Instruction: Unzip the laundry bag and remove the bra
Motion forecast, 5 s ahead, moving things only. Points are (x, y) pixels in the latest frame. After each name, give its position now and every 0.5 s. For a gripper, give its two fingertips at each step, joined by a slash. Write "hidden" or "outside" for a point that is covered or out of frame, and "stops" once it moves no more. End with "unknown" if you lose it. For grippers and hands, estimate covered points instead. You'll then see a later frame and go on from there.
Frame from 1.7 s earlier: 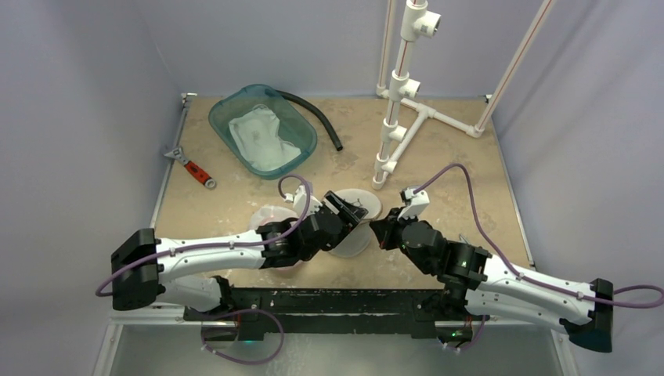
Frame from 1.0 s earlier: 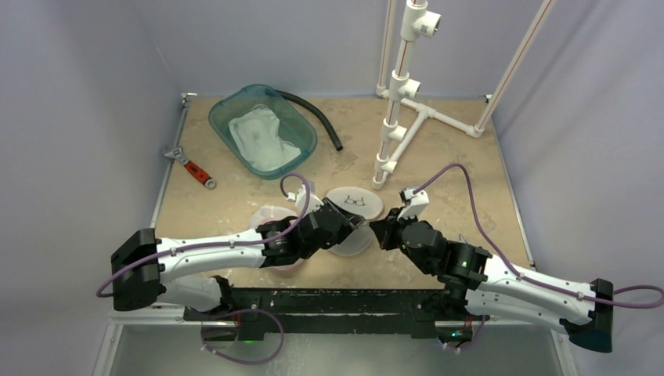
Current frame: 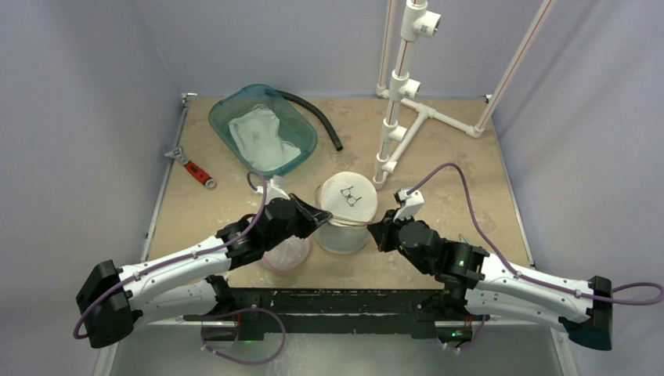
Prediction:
white mesh laundry bag with round lid: (345, 213) (344, 214) (341, 215) (339, 216) (337, 216) (338, 219) (339, 223) (338, 224) (334, 227) (350, 215) (367, 206)
robot's left gripper: (328, 213)/(329, 213) (324, 211)/(324, 211) (322, 212)/(323, 211) (321, 214)/(322, 213) (322, 217)/(322, 216) (319, 221)/(320, 221) (324, 226)/(324, 226) (324, 224)/(325, 224) (326, 225)/(326, 225) (315, 221)/(327, 214) (345, 243)/(360, 232)
robot's right gripper: (370, 224)/(370, 224) (372, 226)/(372, 226) (370, 224)/(371, 224) (357, 222)/(372, 217) (364, 225)/(378, 223) (359, 220)/(375, 220) (354, 214)/(364, 216) (356, 221)/(369, 224) (354, 229)/(356, 229) (371, 208)/(371, 208) (381, 201)/(381, 201)

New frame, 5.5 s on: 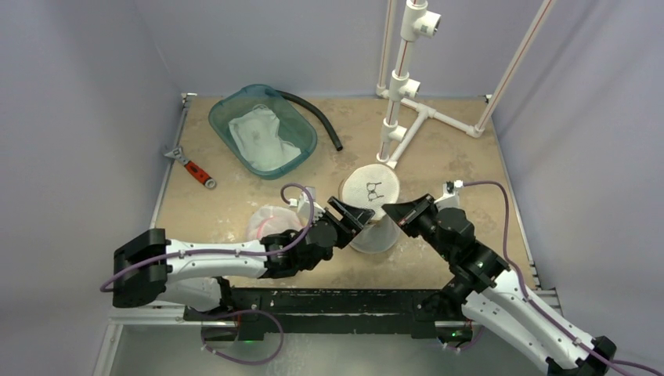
white mesh laundry bag with round lid: (371, 208) (368, 207) (359, 208) (355, 209) (355, 210) (351, 211) (346, 213) stops
robot's left gripper: (360, 223)/(372, 211) (358, 207)/(359, 206) (347, 205)/(347, 204) (348, 208)/(349, 207) (349, 208)/(349, 207) (345, 209)/(346, 208) (335, 213)/(336, 212) (332, 224)/(346, 216) (291, 211)/(312, 202) (297, 198)/(311, 188) (314, 198)/(317, 195)
robot's right gripper: (384, 206)/(384, 206) (377, 207)/(389, 211) (368, 214)/(379, 210) (358, 224)/(368, 219) (359, 223)/(363, 221) (364, 220)/(364, 220) (368, 219)/(368, 219) (368, 218)/(389, 217) stops

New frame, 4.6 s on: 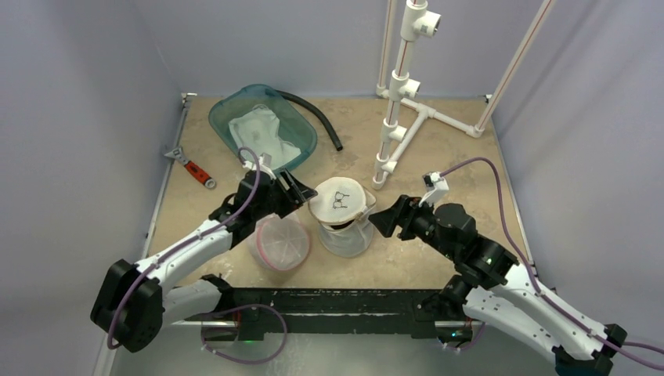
white mesh laundry bag with round lid: (343, 216) (344, 215) (345, 214) (353, 224) (357, 236) (359, 244) (359, 244) (359, 244) (361, 244) (365, 242) (366, 242)
black bra: (341, 217) (341, 217) (341, 217) (345, 212) (343, 213) (342, 214) (342, 214) (343, 214) (347, 213) (356, 207) (328, 174)
robot's left gripper: (303, 201)/(315, 192) (315, 196)/(316, 195) (323, 192)/(323, 192) (368, 263)/(370, 269) (346, 235)/(368, 262) (338, 209)/(359, 213) (332, 212)/(353, 214) (326, 211)/(348, 211) (336, 217)/(345, 218) (344, 209)/(345, 209) (346, 179)/(347, 179)
robot's right gripper: (370, 215)/(388, 214) (372, 216)/(389, 215) (382, 212)/(400, 211) (414, 199)/(431, 200) (397, 212)/(416, 213) (367, 226)/(386, 227) (362, 226)/(373, 227) (371, 226)/(371, 226) (372, 227)/(372, 227) (376, 225)/(376, 225) (379, 224)/(379, 224)

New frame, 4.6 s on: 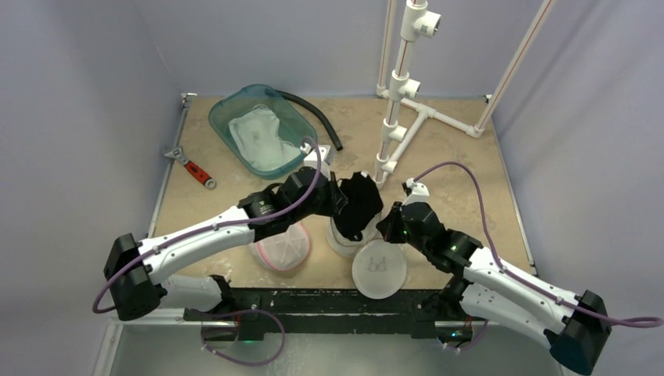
black bra: (358, 206) (317, 162) (276, 119) (269, 116) stops
robot's left gripper: (345, 199)/(347, 199) (337, 166)/(339, 166) (260, 111)/(262, 111) (260, 120)/(261, 119) (253, 119)/(255, 117) (244, 122)/(259, 105) (266, 119)/(290, 106) (344, 196)/(368, 202) (345, 208)/(365, 217) (341, 214)/(365, 223) (354, 220)/(355, 221)

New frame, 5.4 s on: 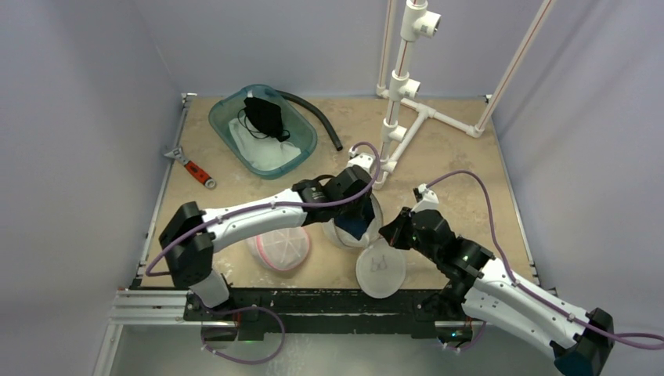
white mesh laundry bag with round lid: (366, 240) (366, 236) (359, 244) (358, 248) (356, 252) (351, 257) (349, 250) stops
navy blue lace bra: (354, 217) (357, 213) (350, 223) (347, 228) (345, 233) (346, 234) (348, 209) (334, 181) (295, 146) (276, 132) (282, 139)
robot's left gripper: (359, 206)/(361, 207) (364, 195)/(366, 195) (358, 206)/(360, 207) (356, 216)/(357, 217) (354, 217)/(356, 218) (354, 227)/(355, 229) (359, 205)/(360, 206) (330, 156)/(332, 156) (288, 123)/(290, 123) (272, 120)/(273, 119) (269, 129)/(272, 125)
robot's right gripper: (381, 229)/(381, 229) (381, 229)/(381, 229) (373, 224)/(388, 226) (367, 222)/(380, 223) (370, 218)/(370, 218) (374, 217)/(374, 217) (378, 218)/(378, 218) (379, 219)/(387, 221) (376, 208)/(391, 206) (375, 221)/(387, 219) (374, 221)/(387, 219)

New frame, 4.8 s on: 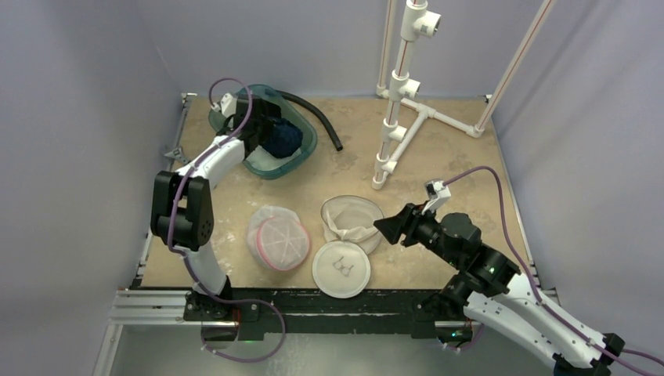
white mesh laundry bag with round lid: (348, 246) (348, 246) (348, 246) (348, 246) (348, 246) (347, 246) (347, 244) (352, 232) (357, 224) (361, 218) (364, 215)
robot's left gripper: (270, 126)/(271, 125) (264, 138)/(276, 122) (248, 128)/(265, 110) (261, 178)/(283, 170) (269, 222)/(289, 217) (275, 229)/(295, 222) (290, 228)/(311, 224) (288, 215)/(312, 213) (310, 236)/(328, 244) (319, 227)/(336, 254) (337, 246)/(345, 270)
robot's right gripper: (375, 221)/(387, 219) (374, 221)/(386, 219) (374, 221)/(387, 218) (369, 224)/(384, 223) (371, 233)/(384, 234) (363, 265)/(373, 266) (362, 272)/(363, 272) (359, 261)/(359, 261) (363, 249)/(363, 249) (366, 242)/(366, 242) (366, 240)/(366, 240)

